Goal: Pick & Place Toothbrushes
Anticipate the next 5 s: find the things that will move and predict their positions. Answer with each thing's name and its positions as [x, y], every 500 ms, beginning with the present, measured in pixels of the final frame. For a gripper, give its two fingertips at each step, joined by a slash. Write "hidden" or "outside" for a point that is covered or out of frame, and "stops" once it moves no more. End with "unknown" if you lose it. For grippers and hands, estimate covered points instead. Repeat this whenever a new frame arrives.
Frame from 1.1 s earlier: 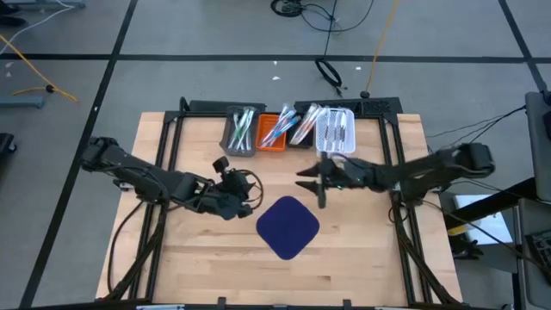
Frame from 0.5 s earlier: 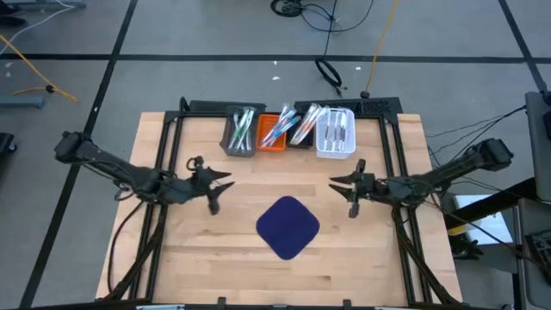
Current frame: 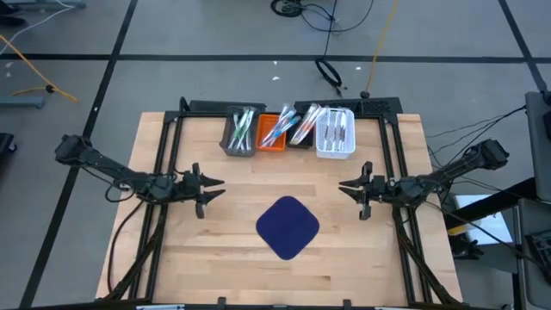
robot's left gripper: [225, 183]/[225, 191] [224, 182]/[225, 189] [223, 181]/[225, 188] [216, 172]/[218, 180] [208, 155]/[211, 161] stops
robot's right gripper: [339, 188]/[339, 185] [338, 192]/[338, 189] [341, 188]/[341, 185] [362, 162]/[362, 160] [366, 151]/[366, 149] [369, 139]/[371, 137] [359, 142]/[360, 140] [344, 170]/[344, 168] stops

